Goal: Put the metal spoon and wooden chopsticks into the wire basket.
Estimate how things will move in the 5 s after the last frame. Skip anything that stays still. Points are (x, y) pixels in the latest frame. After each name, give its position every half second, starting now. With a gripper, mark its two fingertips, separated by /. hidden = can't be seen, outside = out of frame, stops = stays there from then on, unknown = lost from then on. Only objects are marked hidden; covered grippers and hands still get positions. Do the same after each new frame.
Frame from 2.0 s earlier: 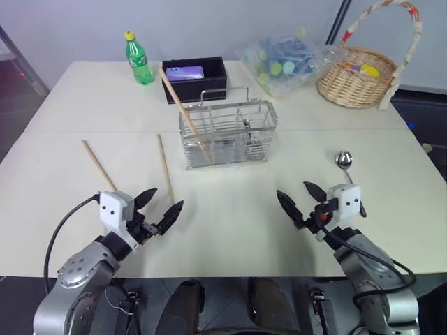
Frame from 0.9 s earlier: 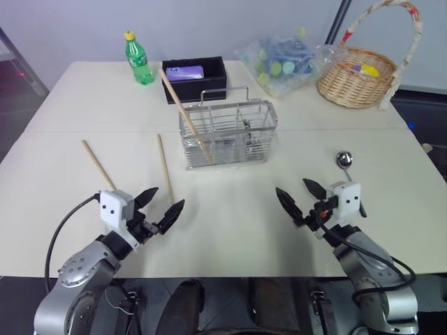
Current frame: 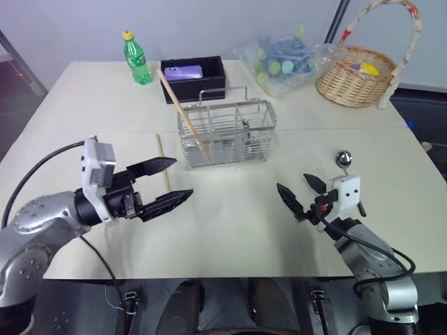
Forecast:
metal spoon: (351, 180) (351, 180) (354, 180) (352, 179) (351, 179) (331, 135) (310, 80) (288, 24) (263, 45) (249, 69) (238, 124)
left gripper: (177, 161)/(193, 190) (196, 167)/(207, 200) (201, 168)/(213, 200) (200, 169)/(214, 202) (198, 171)/(213, 204) (191, 167)/(207, 199) (184, 160)/(200, 191) (176, 154)/(193, 183) (167, 150)/(187, 175) (166, 149)/(188, 173) (163, 149)/(186, 172)
right gripper: (277, 183)/(303, 174) (302, 176)/(330, 167) (336, 173)/(365, 165) (336, 181)/(357, 175) (339, 177)/(347, 174) (325, 126)/(330, 125) (306, 63)/(311, 62) (288, 0)/(293, 0) (261, 37)/(266, 36) (245, 68)/(250, 66) (232, 77)/(261, 72)

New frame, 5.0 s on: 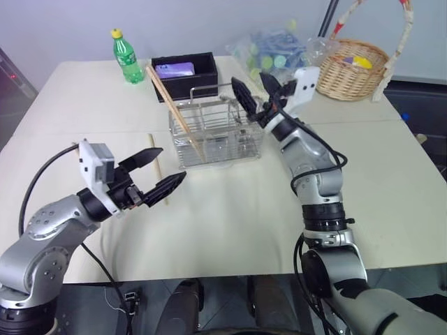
metal spoon: (238, 124) (238, 124) (241, 124) (245, 124) stops
wooden chopstick: (159, 169) (159, 169) (161, 169) (166, 167) (166, 167) (166, 167) (167, 167) (168, 167) (168, 167) (166, 167) (148, 161)
wooden chopstick: (93, 170) hidden (96, 170) (101, 167) stops
left gripper: (163, 149)/(186, 172) (137, 140)/(165, 158) (111, 164)/(141, 169) (106, 166)/(142, 165) (117, 148)/(153, 145) (116, 138)/(153, 134) (126, 149)/(162, 146) (136, 161)/(171, 158) (144, 162)/(174, 159) (157, 163)/(168, 161) (145, 156)/(150, 155)
right gripper: (232, 77)/(261, 72) (247, 71)/(279, 59) (270, 131)/(294, 107) (283, 181)/(298, 147) (280, 195)/(294, 158) (278, 196)/(293, 159) (281, 197)/(295, 160) (283, 198)/(296, 161) (283, 198)/(297, 162) (283, 199)/(297, 162) (288, 203)/(301, 166)

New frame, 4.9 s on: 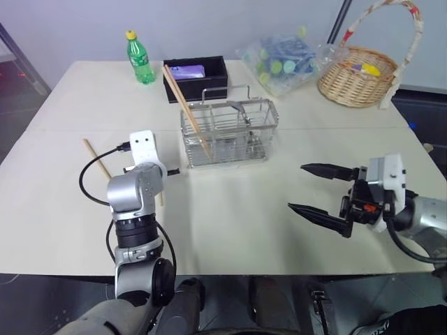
wooden chopstick: (155, 170) (122, 127) (129, 38) (167, 25) (194, 56) (203, 63) (205, 64) (207, 87) (211, 113) stops
left gripper: (152, 164)/(156, 163) (117, 126)/(123, 124) (124, 9)/(130, 11) (161, 0)/(167, 1) (193, 53)/(198, 54) (202, 66)/(206, 68) (203, 70)/(208, 72) (199, 72)/(210, 75) (193, 61)/(213, 66) (77, 1)/(107, 0) (51, 118)/(85, 111)
right gripper: (288, 204)/(300, 167) (288, 200)/(302, 164) (286, 195)/(303, 161) (282, 193)/(300, 161) (281, 193)/(300, 161) (280, 189)/(300, 158) (285, 181)/(305, 152) (286, 177)/(308, 149) (286, 177)/(308, 148) (275, 179)/(295, 145) (267, 193)/(280, 153)

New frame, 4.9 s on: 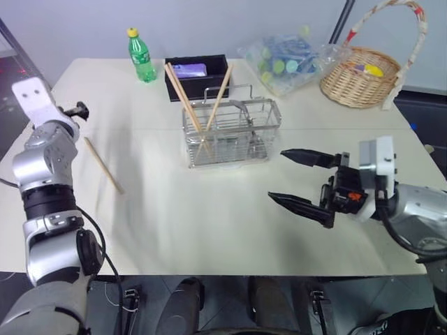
wooden chopstick: (104, 165) (103, 167) (96, 171) (89, 174) (83, 178) (80, 175) (90, 115) (119, 39) (182, 33) (200, 57) (205, 91)
left gripper: (47, 109)/(82, 103) (65, 155)/(98, 141) (72, 164)/(100, 152) (75, 170)/(98, 161) (72, 173)/(85, 167) (72, 170)/(77, 168) (85, 109)/(90, 107) (113, 23)/(119, 23) (180, 1)/(185, 3) (197, 57)/(203, 59) (192, 64)/(209, 69)
right gripper: (267, 193)/(280, 153) (265, 193)/(277, 154) (265, 191)/(279, 152) (266, 188)/(280, 151) (269, 185)/(284, 148) (272, 181)/(287, 145) (273, 176)/(291, 141) (275, 173)/(293, 138) (275, 169)/(295, 135) (274, 165)/(295, 133) (272, 166)/(292, 133)

